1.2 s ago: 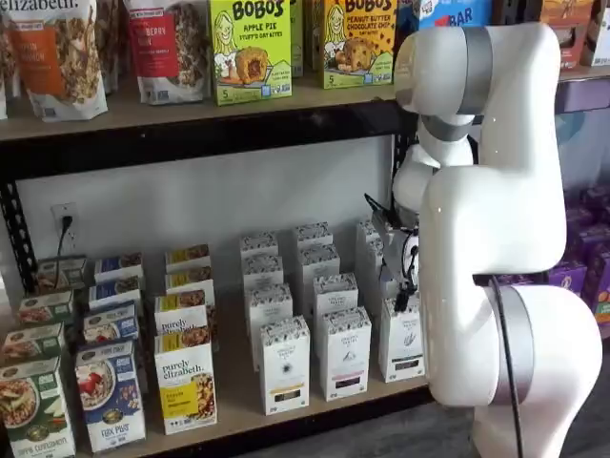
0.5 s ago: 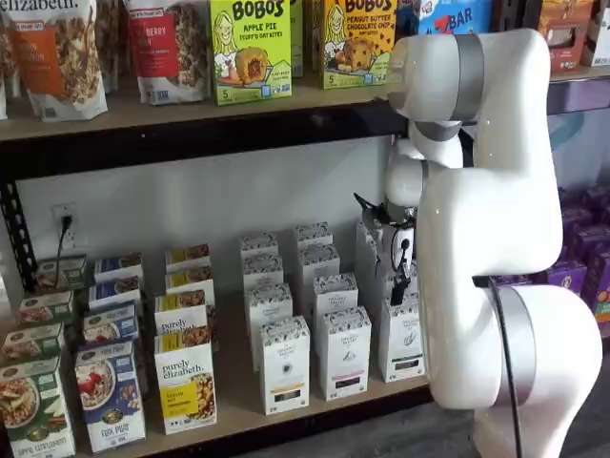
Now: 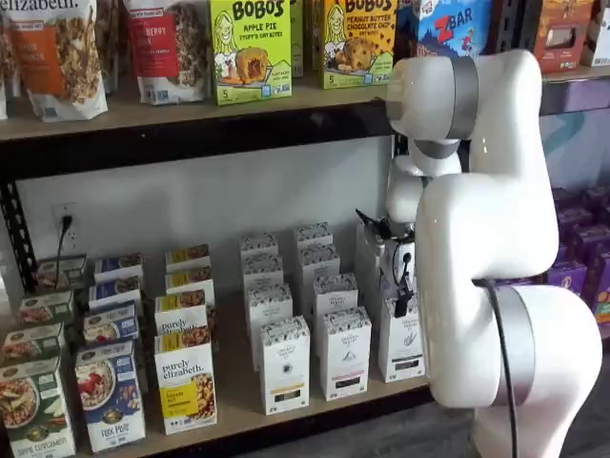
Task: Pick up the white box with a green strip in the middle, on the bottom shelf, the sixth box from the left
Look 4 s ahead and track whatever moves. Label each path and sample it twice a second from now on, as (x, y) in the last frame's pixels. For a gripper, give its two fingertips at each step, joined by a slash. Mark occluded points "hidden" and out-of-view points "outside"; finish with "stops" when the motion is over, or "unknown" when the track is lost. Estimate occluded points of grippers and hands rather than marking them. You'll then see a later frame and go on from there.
robot gripper: (398, 317)/(425, 311) (399, 324)/(425, 318) (401, 328)/(425, 322) (402, 331)/(425, 325) (403, 333)/(425, 327) stops

